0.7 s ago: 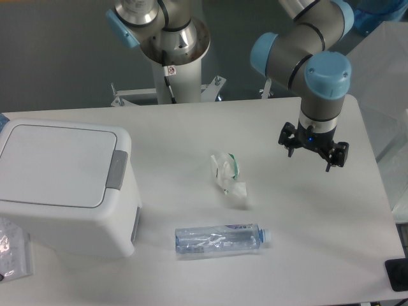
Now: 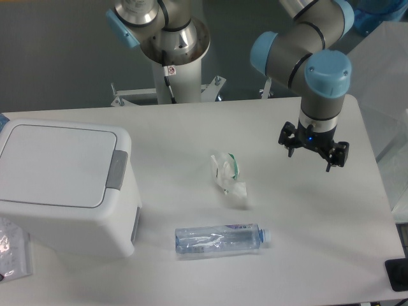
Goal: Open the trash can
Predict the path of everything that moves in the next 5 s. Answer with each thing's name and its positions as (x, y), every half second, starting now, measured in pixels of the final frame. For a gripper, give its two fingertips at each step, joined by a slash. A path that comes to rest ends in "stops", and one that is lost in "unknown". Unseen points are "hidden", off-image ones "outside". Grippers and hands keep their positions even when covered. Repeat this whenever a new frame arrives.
gripper: (339, 170)/(303, 157) (324, 181)/(288, 167) (289, 200)/(252, 188) (268, 204)/(228, 196) (253, 216)/(210, 210) (194, 195)/(146, 181) (189, 192)/(142, 179) (184, 193)/(138, 180) (181, 194)/(136, 180) stops

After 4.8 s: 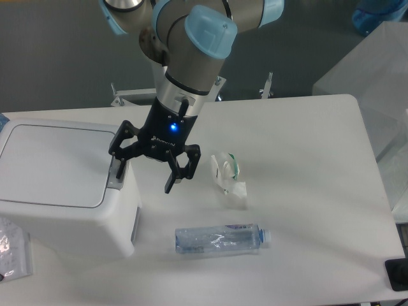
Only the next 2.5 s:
white trash can lid: (56, 165) (34, 156) (11, 146) (6, 144) stops
gripper: (179, 195)/(134, 182) (179, 196)/(134, 183) (181, 196)/(135, 182) (213, 198)/(163, 185) (306, 196)/(260, 193) (344, 184)/(300, 177)

